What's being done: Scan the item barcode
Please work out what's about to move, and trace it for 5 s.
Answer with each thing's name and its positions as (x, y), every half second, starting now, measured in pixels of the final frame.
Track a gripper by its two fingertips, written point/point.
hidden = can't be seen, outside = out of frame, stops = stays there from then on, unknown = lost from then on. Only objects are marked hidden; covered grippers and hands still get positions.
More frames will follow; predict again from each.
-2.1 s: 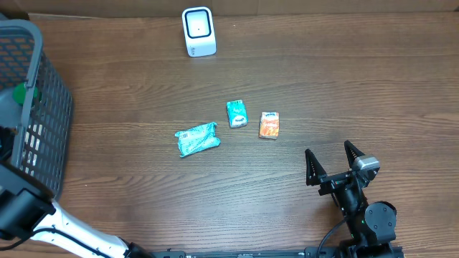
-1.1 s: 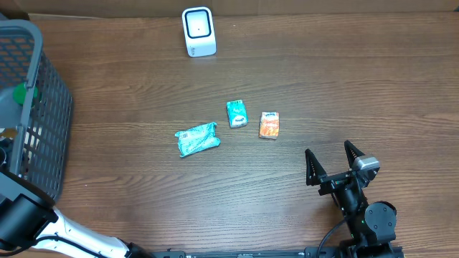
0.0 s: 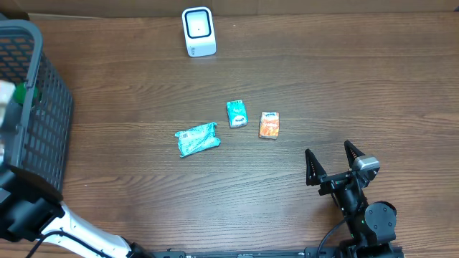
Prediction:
beige and brown snack pouch: (3, 108) hidden (100, 72) (135, 105) (150, 131) (155, 139) stops
robot's left gripper: outside outside (97, 83)/(110, 79) (147, 131)/(156, 126) (146, 151)/(172, 132) (129, 113)/(163, 97) (34, 51)/(84, 31) outside outside/(5, 77) outside/(30, 82) (14, 99)/(44, 87)

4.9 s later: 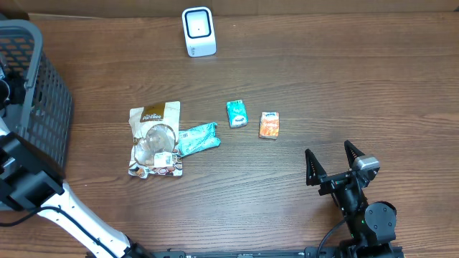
jar with green lid: (28, 95) hidden hidden hidden (17, 68) (93, 102) (133, 120) hidden hidden hidden (229, 154)
robot's left gripper: (11, 100)/(42, 86) (22, 98)/(42, 90) (23, 101)/(43, 92) outside outside (72, 105)/(100, 93) (145, 111)/(168, 109) (199, 110)/(221, 114) (224, 127)/(245, 135) (217, 141)/(239, 142) (218, 149)/(240, 149)

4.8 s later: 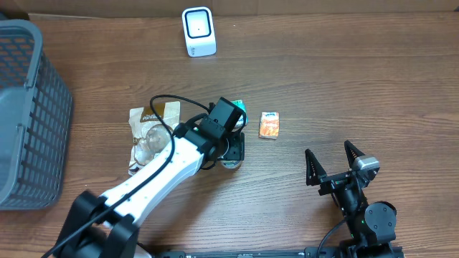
robot's left gripper: (218, 148)/(240, 148) (212, 150)/(245, 150) (208, 137)/(244, 141) (141, 104)/(180, 104) (107, 99)/(145, 99) stops
robot's right gripper: (310, 150)/(345, 142) (310, 150)/(345, 142) (310, 150)/(345, 142) (310, 150)/(345, 142) (305, 152)/(339, 140) (295, 155)/(325, 135) (264, 134)/(292, 121) (206, 130)/(229, 114) (211, 133)/(241, 115) (209, 134)/(238, 117) (210, 150)/(238, 132)

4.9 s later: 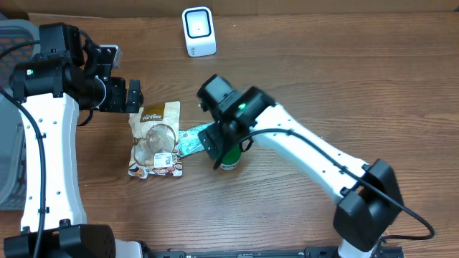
jar with green lid: (228, 154) (228, 154) (228, 154) (228, 154) (228, 154) (228, 154) (228, 154) (228, 154) (224, 151) (218, 147) (213, 143)
robot's right gripper: (211, 148)/(238, 130) (212, 152)/(241, 135) (215, 157)/(243, 140) (215, 157)/(243, 140) (214, 157)/(242, 140) (216, 157)/(242, 142) (217, 158)/(242, 143) (218, 158)/(241, 144) (219, 158)/(240, 145) (222, 158)/(240, 148) (211, 138)/(228, 128)

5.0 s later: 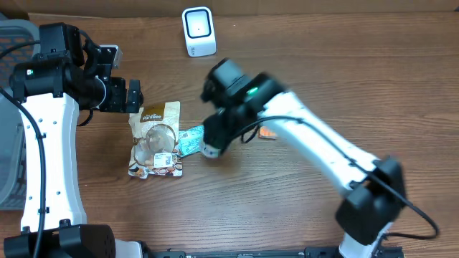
jar with green lid: (213, 143) (227, 127) (240, 112) (234, 102) (227, 90) (204, 37) (200, 25) (195, 14) hidden hidden hidden
robot's right gripper: (211, 138)/(228, 128) (238, 113)/(246, 108) (247, 109)/(253, 104) (246, 107)/(252, 102) (228, 88)/(243, 80) (206, 46)/(224, 31) (190, 22)/(200, 3) (198, 27)/(203, 11) (201, 24)/(206, 8) (200, 23)/(215, 6) (275, 58)/(296, 48)

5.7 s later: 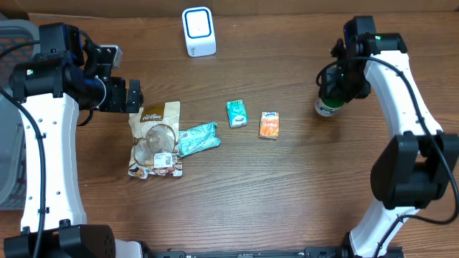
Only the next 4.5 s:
orange tissue pack: (269, 125) (269, 125) (269, 125) (269, 125) (269, 125) (269, 125) (269, 126) (265, 119) (259, 108) (252, 97)
robot's right gripper: (324, 96)/(344, 96) (322, 101)/(349, 102) (317, 75)/(350, 80) (284, 94)/(302, 98) (276, 119)/(289, 122) (278, 127)/(291, 130) (273, 134)/(285, 137) (273, 136)/(273, 136) (265, 130)/(265, 130) (257, 111)/(257, 111)

